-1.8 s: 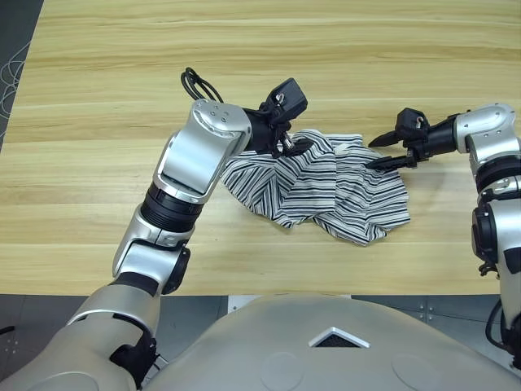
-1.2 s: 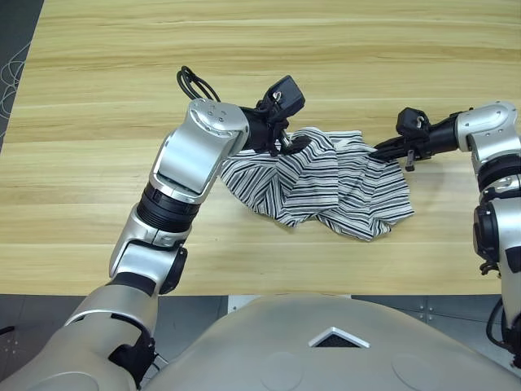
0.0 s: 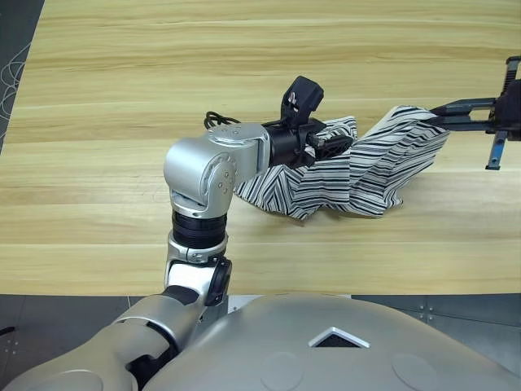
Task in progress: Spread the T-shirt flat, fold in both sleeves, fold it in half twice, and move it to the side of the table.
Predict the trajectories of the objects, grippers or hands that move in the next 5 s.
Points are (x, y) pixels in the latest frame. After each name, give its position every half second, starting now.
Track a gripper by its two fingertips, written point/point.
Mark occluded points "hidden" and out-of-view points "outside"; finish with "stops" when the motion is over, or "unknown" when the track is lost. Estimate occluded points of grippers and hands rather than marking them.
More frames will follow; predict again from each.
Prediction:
black and white striped T-shirt: (327, 165) (326, 166) (325, 167) (323, 166) (322, 165) (321, 164) (296, 123) (271, 83) (246, 42) (283, 61) (297, 112)
left gripper: (348, 137)/(353, 141) (344, 153)/(348, 157) (361, 140)/(367, 144) (350, 141)/(354, 145) (339, 142)/(342, 145) (327, 143)/(329, 146) outside outside outside (205, 45)/(205, 51) (192, 112)/(190, 121)
right gripper: (424, 115)/(419, 121) (416, 120)/(412, 126) (409, 122)/(405, 129) (408, 122)/(404, 129) (407, 121)/(403, 128) (406, 121)/(402, 128) outside outside outside (414, 12)/(412, 16) (449, 81)/(446, 90)

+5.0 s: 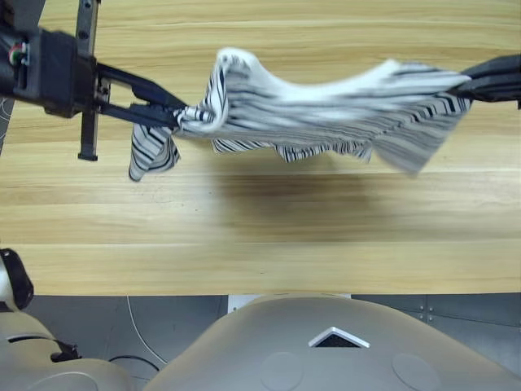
black and white striped T-shirt: (297, 112) (260, 67) hidden (252, 61) (257, 111) (261, 149) (266, 137) (270, 125) (270, 125) (269, 125) (269, 129)
left gripper: (192, 112)/(190, 121) outside outside (243, 90)/(243, 94) (233, 153)/(228, 166) (227, 193)/(219, 214) (236, 140)/(233, 161) (246, 86)/(247, 109) stops
right gripper: (449, 81)/(446, 90) outside outside (343, 54)/(340, 60) (350, 142)/(354, 155) (354, 201)/(361, 219) (342, 148)/(342, 164) (331, 95)/(323, 108) (300, 116)/(296, 135) (275, 139)/(276, 160) (288, 184)/(296, 204)

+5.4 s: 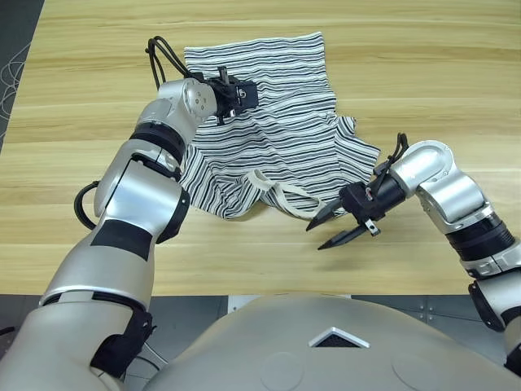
black and white striped T-shirt: (269, 132) (269, 132) (269, 132) (269, 132) (268, 133) (260, 163) (255, 160) stops
left gripper: (249, 83)/(251, 106) (258, 21)/(261, 52) (232, 145)/(230, 169) (230, 179)/(225, 200) (216, 170)/(215, 191) (199, 230)/(191, 250) (183, 206)/(174, 226) (147, 200)/(147, 218) (147, 186)/(151, 197) (151, 194)/(153, 201) (155, 203)/(155, 205)
right gripper: (306, 231)/(317, 249) (305, 119)/(302, 140) (304, 91)/(298, 112) (304, 90)/(296, 112) (301, 95)/(295, 116) (299, 100)/(293, 121) (297, 96)/(291, 117) (299, 94)/(293, 116) (308, 95)/(302, 116) stops

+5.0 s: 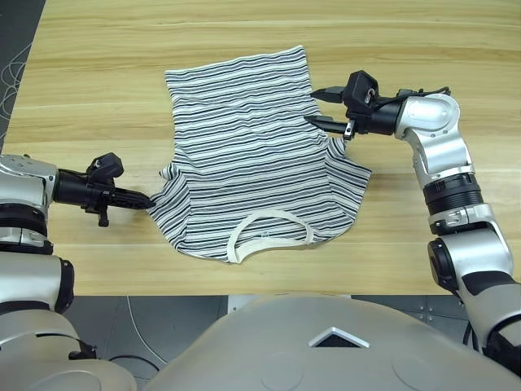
left gripper: (155, 203)/(155, 205) (155, 185)/(155, 187) (159, 180)/(159, 183) (178, 189)/(177, 192) (215, 204)/(212, 209) (225, 201)/(222, 215) (213, 91)/(216, 98) (189, 6)/(198, 5) (163, 0)/(174, 0) (154, 0)/(164, 0) (154, 0)/(164, 0)
right gripper: (309, 95)/(304, 116) (308, 95)/(301, 116) (306, 95)/(299, 116) (304, 96)/(298, 118) (304, 99)/(298, 121) (304, 101)/(298, 124) (369, 108)/(363, 123) (406, 128)/(401, 137) (382, 157)/(379, 166) (372, 167)/(370, 177) (369, 167)/(367, 175)

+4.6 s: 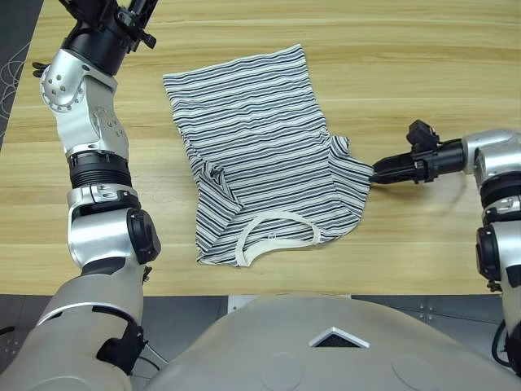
black and white striped T-shirt: (264, 156) (264, 156) (264, 156) (260, 156) (254, 158) (253, 159) stops
left gripper: (153, 0)/(164, 0) (154, 0)/(165, 0) (155, 0)/(166, 0) (155, 0)/(166, 0) (155, 0)/(166, 0) (168, 50)/(173, 53) (188, 124)/(182, 133) (208, 198)/(192, 212) (225, 232)/(206, 247) (233, 239)/(220, 249) (232, 240)/(227, 244)
right gripper: (371, 168)/(369, 179) (368, 166)/(366, 173) (368, 166)/(366, 170) (346, 167)/(345, 170) (325, 193)/(323, 197) (329, 204)/(329, 210) (342, 202)/(346, 211) (355, 199)/(363, 211) (343, 206)/(355, 218) (330, 213)/(339, 221) (328, 215)/(333, 217)

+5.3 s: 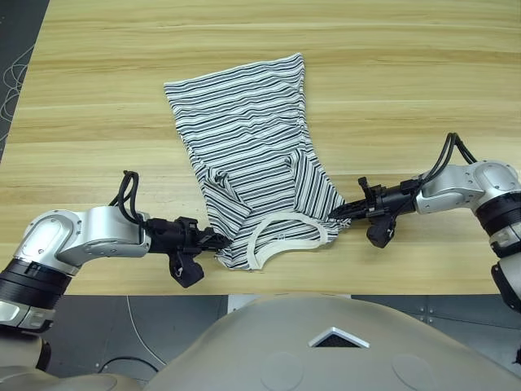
black and white striped T-shirt: (253, 162) (252, 144) (278, 166) (287, 166) (285, 150) (284, 135) (285, 129) (285, 125) (285, 125) (284, 124) (278, 121)
left gripper: (233, 241)/(229, 244) (217, 195)/(215, 199) (212, 211)/(211, 216) (218, 183)/(217, 188) (211, 112)/(210, 119) (213, 87)/(213, 94) (198, 65)/(202, 72) (192, 43)/(198, 52) (221, 47)/(226, 60) (237, 119)/(237, 130) (232, 129)/(228, 138)
right gripper: (328, 215)/(332, 218) (331, 194)/(335, 198) (356, 228)/(359, 235) (356, 179)/(358, 189) (365, 121)/(365, 132) (361, 94)/(359, 103) (362, 90)/(359, 99) (365, 79)/(360, 87) (368, 50)/(360, 61) (337, 82)/(333, 93) (336, 112)/(333, 124)

